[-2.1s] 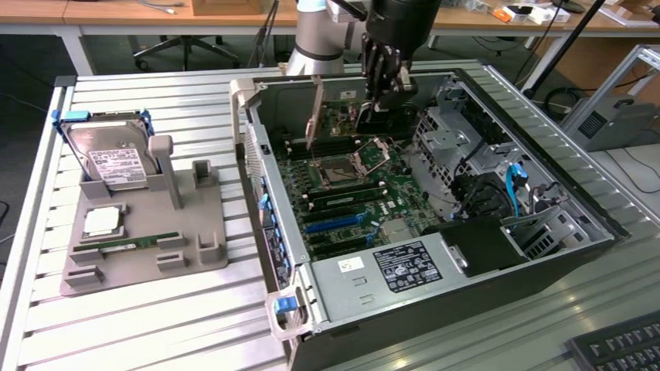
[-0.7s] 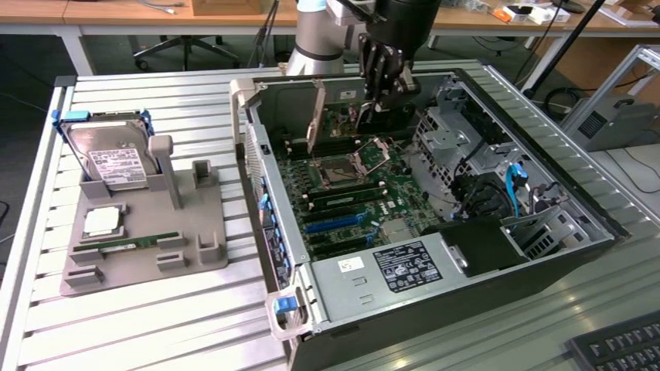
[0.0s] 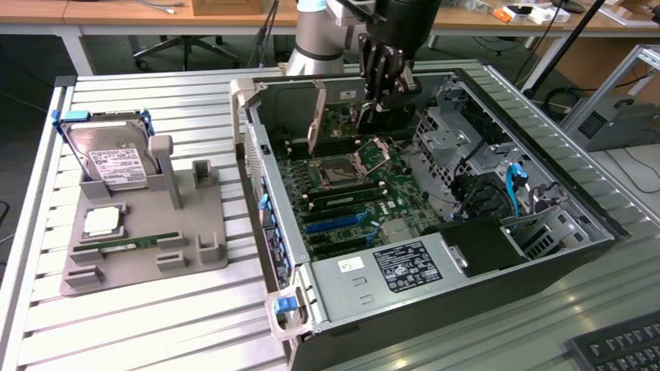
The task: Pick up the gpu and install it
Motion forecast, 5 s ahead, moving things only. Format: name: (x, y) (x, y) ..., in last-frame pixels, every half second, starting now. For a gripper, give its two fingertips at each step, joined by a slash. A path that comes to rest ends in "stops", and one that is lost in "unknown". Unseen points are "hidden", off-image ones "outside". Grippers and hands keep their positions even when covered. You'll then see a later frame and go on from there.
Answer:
graphics card: (365, 118) (366, 119) (367, 120) (368, 120) (369, 122) (370, 124) (371, 127) (372, 129) (372, 131) stops
gripper: (370, 108)/(374, 116) (373, 108)/(378, 116) (373, 108)/(378, 116) (373, 109)/(378, 117) (374, 111)/(379, 119) (375, 113)/(380, 121) (376, 116)/(381, 124) (378, 118)/(382, 126) (378, 121)/(383, 129) stops

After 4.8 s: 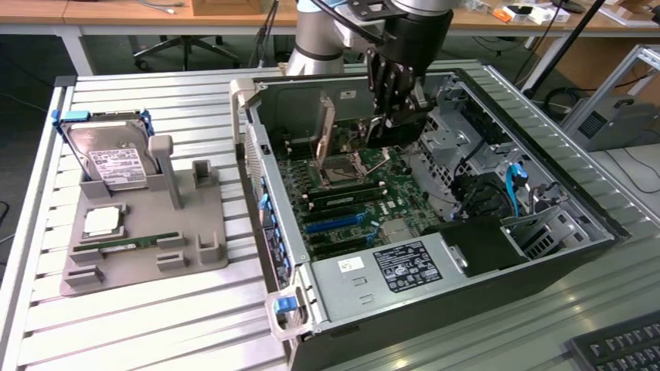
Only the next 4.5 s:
graphics card: (373, 134) (374, 135) (374, 136) (375, 137) (375, 138) (375, 139) (376, 141) (376, 143) (377, 147) (378, 153)
gripper: (379, 123)/(385, 131) (380, 124)/(385, 132) (380, 124)/(385, 133) (380, 125)/(386, 134) (381, 126)/(386, 135) (381, 127)/(386, 136) (381, 128)/(387, 137) (382, 132)/(388, 141) (384, 139)/(389, 148) (384, 143)/(390, 151)

